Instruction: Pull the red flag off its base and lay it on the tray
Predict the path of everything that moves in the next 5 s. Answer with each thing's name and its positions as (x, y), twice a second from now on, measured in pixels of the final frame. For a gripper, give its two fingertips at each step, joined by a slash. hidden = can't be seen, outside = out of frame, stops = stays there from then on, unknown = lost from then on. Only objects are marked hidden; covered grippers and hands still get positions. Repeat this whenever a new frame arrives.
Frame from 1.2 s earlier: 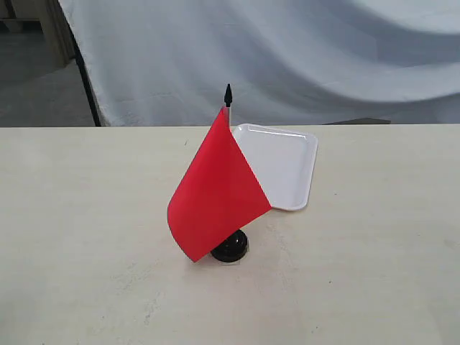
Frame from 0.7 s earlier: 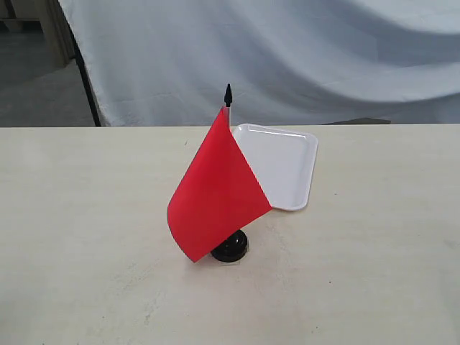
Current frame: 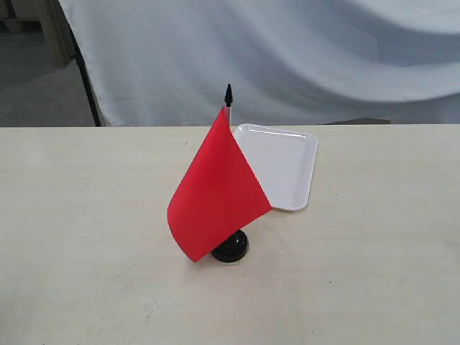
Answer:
red flag on a thin pole: (218, 184) (218, 184) (218, 184) (218, 184) (217, 182) (213, 181) (209, 176) (212, 164) (237, 121) (263, 117) (273, 145)
robot's right gripper: outside outside (300, 198)/(300, 198) (247, 226)/(247, 226) (231, 241)/(254, 207) (224, 218)/(252, 189) (196, 230)/(221, 200) (212, 212)/(213, 210) (222, 149)/(223, 149) (251, 146)/(252, 147) (260, 171)/(262, 173)

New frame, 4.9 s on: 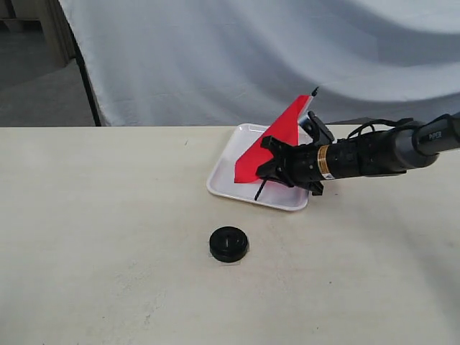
red flag on a thin pole: (277, 144) (258, 149) stops
robot's right gripper: (259, 173)/(260, 174) (248, 162)/(271, 181) (259, 147)/(267, 153) (284, 150)/(284, 150) (438, 178)/(438, 178) outside outside outside outside stops

